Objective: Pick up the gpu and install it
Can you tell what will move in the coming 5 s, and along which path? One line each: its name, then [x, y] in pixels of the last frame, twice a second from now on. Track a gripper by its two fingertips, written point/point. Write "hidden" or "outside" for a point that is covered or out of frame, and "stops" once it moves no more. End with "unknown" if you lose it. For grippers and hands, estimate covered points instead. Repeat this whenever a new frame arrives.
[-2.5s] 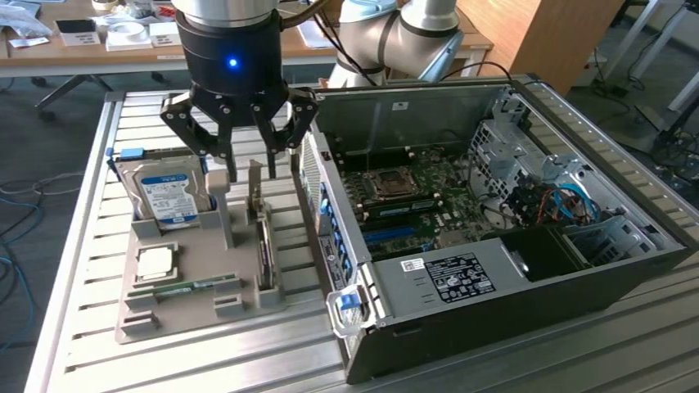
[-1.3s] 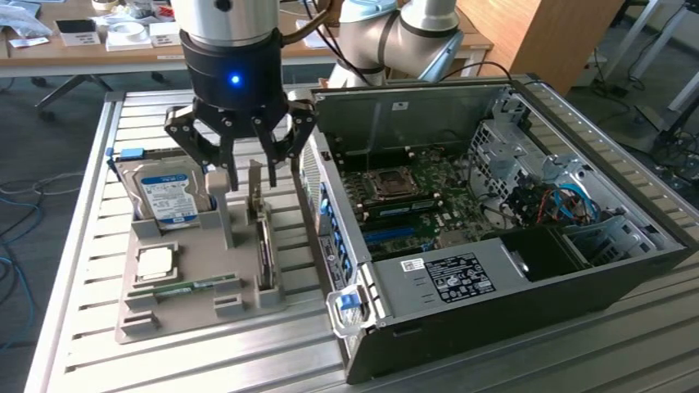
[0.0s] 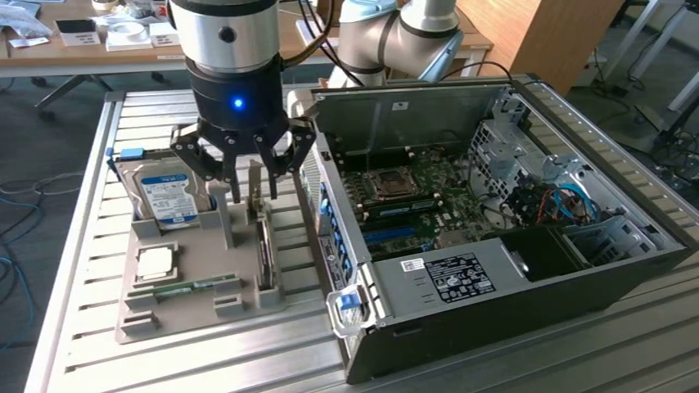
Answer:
gripper: [272, 194]/[239, 197] [272, 196]/[239, 199] [272, 198]/[239, 201] [272, 200]/[240, 203] [272, 203]/[240, 206] [273, 206]/[241, 209] [273, 209]/[241, 213] [273, 212]/[242, 215] stops

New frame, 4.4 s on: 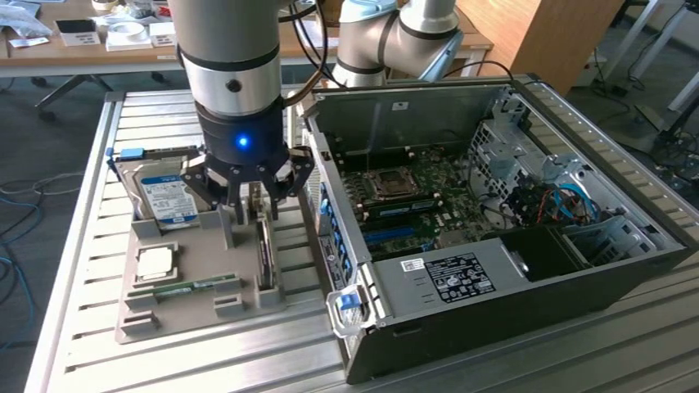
gripper: [273, 215]/[242, 218] [275, 215]/[245, 219] [276, 219]/[246, 222] [276, 223]/[247, 227] [277, 228]/[247, 231] [277, 231]/[248, 234] stops

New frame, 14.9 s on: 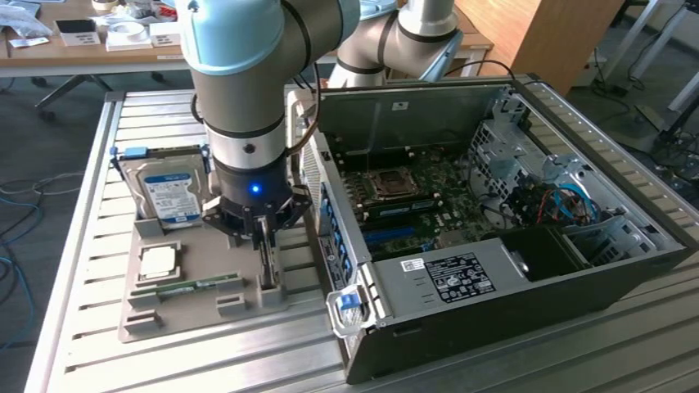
graphics card: [265, 236] [265, 235] [264, 235] [264, 233] [264, 230] [264, 224] [263, 217] [262, 211] [261, 204] [261, 197] [260, 190]
gripper: [270, 242]/[258, 244] [270, 242]/[258, 244] [270, 241]/[258, 243] [270, 238]/[257, 240] [269, 234]/[257, 236] [269, 228]/[256, 230] [269, 222]/[256, 224] [268, 214]/[255, 216] [268, 206]/[254, 208] [267, 199]/[253, 201] [266, 191]/[252, 193]

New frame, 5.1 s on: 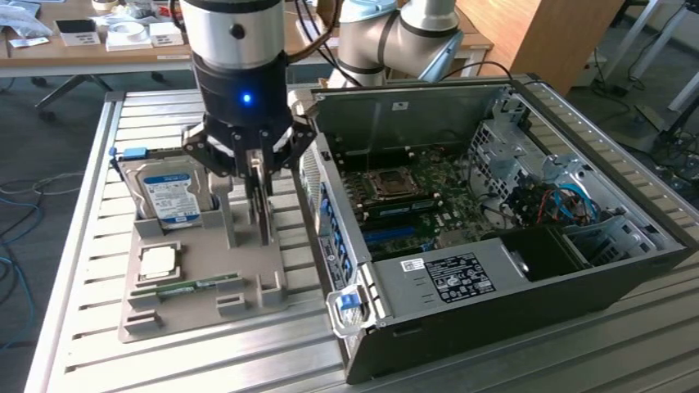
graphics card: [260, 189] [259, 181] [259, 173] [258, 165] [257, 157] [257, 151] [257, 146] [257, 145] stops
gripper: [266, 189]/[252, 191] [266, 181]/[251, 183] [265, 172]/[250, 174] [264, 164]/[249, 165] [263, 155]/[248, 157] [263, 149]/[247, 150] [263, 145]/[246, 147] [263, 145]/[246, 147] [262, 141]/[246, 143] stops

